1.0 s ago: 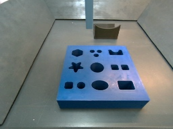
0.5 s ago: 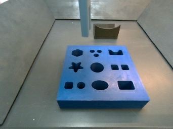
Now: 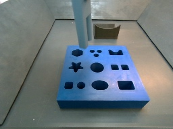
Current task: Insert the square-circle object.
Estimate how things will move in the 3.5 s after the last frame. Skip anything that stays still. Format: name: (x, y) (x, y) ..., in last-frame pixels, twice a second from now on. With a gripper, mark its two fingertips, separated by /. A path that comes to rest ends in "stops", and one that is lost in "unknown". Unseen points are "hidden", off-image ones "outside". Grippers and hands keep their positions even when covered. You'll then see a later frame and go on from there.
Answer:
light blue square-circle peg: (82, 19) (79, 29) (75, 40) (72, 47) (70, 54) (68, 60) (68, 62) (68, 64)
robot gripper: outside outside (77, 37)/(70, 30) (72, 44)/(69, 36) (66, 53)/(68, 44) (63, 59)/(67, 50) (63, 62)/(67, 53) (64, 65)/(68, 56)

